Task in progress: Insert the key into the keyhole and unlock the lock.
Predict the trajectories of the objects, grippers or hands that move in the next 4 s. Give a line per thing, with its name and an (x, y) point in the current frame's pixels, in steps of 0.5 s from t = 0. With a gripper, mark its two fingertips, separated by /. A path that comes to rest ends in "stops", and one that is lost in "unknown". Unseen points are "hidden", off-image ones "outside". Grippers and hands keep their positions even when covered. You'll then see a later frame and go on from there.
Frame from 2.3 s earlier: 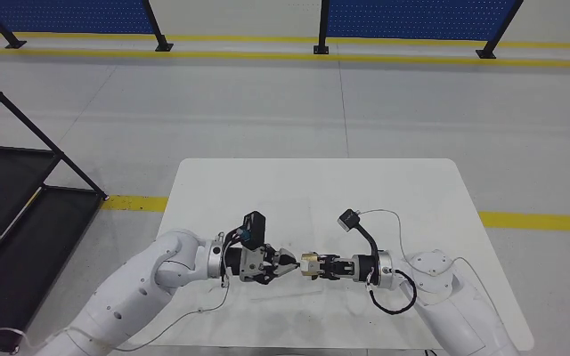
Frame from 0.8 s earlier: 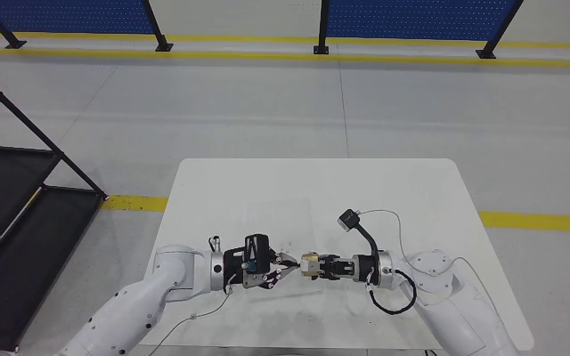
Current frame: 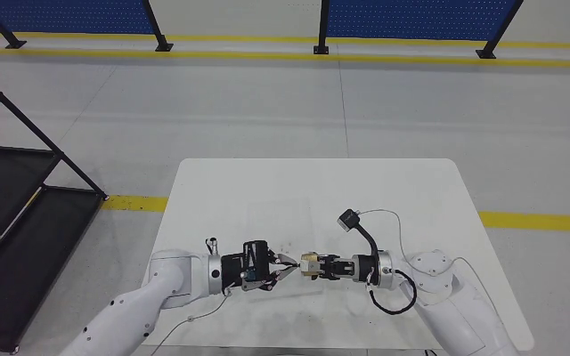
brass padlock: (314, 264) (314, 264) (314, 264) (314, 263) (320, 258) (326, 253) (335, 252) stops
small silver key: (299, 265) (299, 266) (299, 267) (298, 267) (306, 260) (312, 255) hidden hidden (338, 262)
robot's left gripper: (298, 266)/(298, 266) (298, 267)/(298, 268) (298, 268)/(298, 269) (268, 233)/(278, 286) (241, 226)/(258, 288) stops
robot's right gripper: (299, 267)/(299, 267) (299, 267)/(299, 267) (299, 267)/(299, 267) (299, 267)/(299, 267) (299, 267)/(299, 267) (321, 252)/(321, 252) (335, 257)/(336, 257) (325, 250)/(353, 257) (322, 230)/(367, 232)

